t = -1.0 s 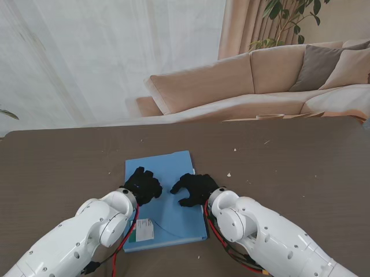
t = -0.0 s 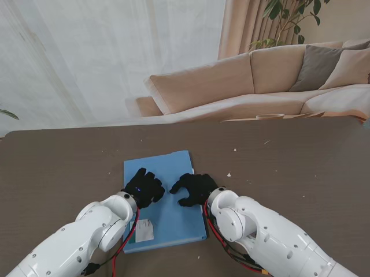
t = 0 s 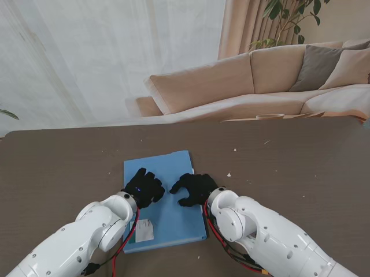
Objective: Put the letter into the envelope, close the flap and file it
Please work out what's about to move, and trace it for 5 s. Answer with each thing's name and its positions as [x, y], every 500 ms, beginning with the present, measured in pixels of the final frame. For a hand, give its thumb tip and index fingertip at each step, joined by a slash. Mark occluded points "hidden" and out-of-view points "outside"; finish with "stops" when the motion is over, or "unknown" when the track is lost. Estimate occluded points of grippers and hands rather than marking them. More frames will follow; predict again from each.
left hand: [150, 201]/[155, 201] [149, 202]/[155, 199] [145, 202]/[151, 196] [142, 202]/[143, 193] [147, 209]/[144, 196] [143, 214]/[146, 208] [137, 205]/[148, 201] [141, 201]/[151, 195] [143, 197]/[153, 192] [145, 196]/[154, 193] [149, 197]/[155, 194]

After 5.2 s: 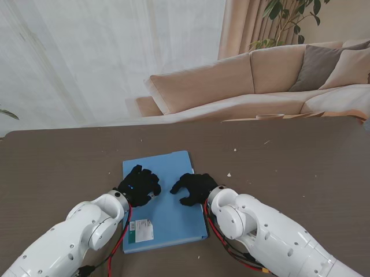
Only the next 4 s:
left hand: [151, 197]/[156, 194] [153, 196]/[158, 195] [152, 195]/[156, 195] [150, 194]/[155, 194] [146, 192]/[151, 190] [143, 189]/[146, 182] [143, 184]/[147, 165] [140, 194]/[142, 171] [141, 201]/[142, 178]
right hand: [180, 201]/[171, 192] [180, 201]/[171, 192] [180, 201]/[171, 192] [179, 200]/[170, 192] [179, 200]/[169, 192] [179, 198]/[170, 189] [179, 190]/[171, 173] [174, 190]/[169, 167] [171, 198]/[168, 173]

